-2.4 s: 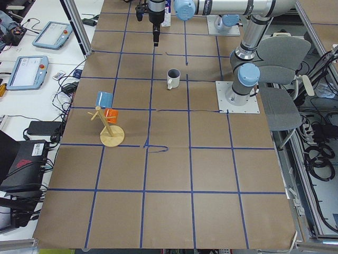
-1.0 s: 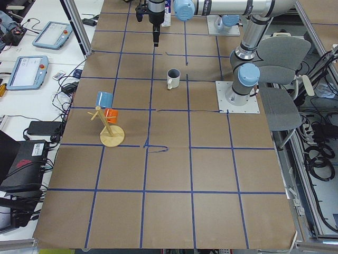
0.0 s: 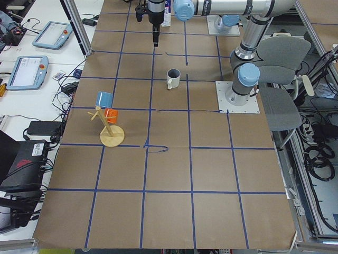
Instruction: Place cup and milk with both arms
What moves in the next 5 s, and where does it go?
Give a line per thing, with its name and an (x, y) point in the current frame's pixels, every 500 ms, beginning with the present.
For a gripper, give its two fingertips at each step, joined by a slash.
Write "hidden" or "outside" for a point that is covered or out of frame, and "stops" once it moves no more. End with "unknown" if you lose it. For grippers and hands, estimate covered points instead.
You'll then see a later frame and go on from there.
white mug: (173, 79) (173, 79) (173, 79) (173, 79) (173, 79) (173, 79) (173, 79) (171, 77) (162, 66) (153, 54) (148, 51)
robot's left gripper: (156, 47)/(156, 37) (156, 47)/(156, 37) (156, 47)/(157, 37) (163, 54)/(163, 44) (171, 67)/(172, 57) (174, 73)/(176, 63) (176, 75)/(177, 69) (174, 72)/(174, 71) (165, 61)/(165, 60) (153, 48)/(153, 48) (146, 44)/(146, 44)
robot's right gripper: outside outside outside outside (165, 3)/outside (165, 5)/outside (164, 7)/(162, 1) (165, 8)/(162, 2) stops

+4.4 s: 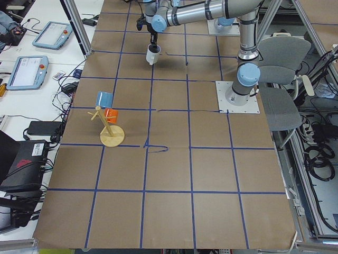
white mug: (153, 55) (149, 51) (144, 48) stops
blue and white milk carton: (165, 13) (165, 13) (165, 13) (161, 14) (155, 14) (149, 16) (146, 22) (143, 28) (142, 30) (141, 31) (140, 32)
robot's left gripper: (155, 49)/(155, 49) (146, 44)/(147, 44) (146, 43)/(146, 43) (143, 42)/(144, 38) (140, 39)/(142, 30) (149, 37)/(151, 26) (161, 42)/(162, 31) (159, 45)/(160, 34) (158, 46)/(160, 35) stops
robot's right gripper: (166, 7)/(164, 3) (165, 6)/(164, 3) outside outside (157, 1)/outside (149, 7)/(150, 4) (143, 16)/(144, 13) (143, 22)/(143, 19) (144, 25)/(144, 22) stops

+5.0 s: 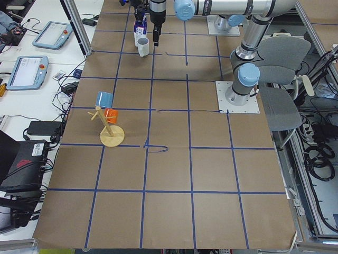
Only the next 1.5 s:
robot's right gripper: (141, 27)/(142, 24) (141, 28)/(142, 24) (140, 26)/(141, 20) (144, 10)/(144, 3)

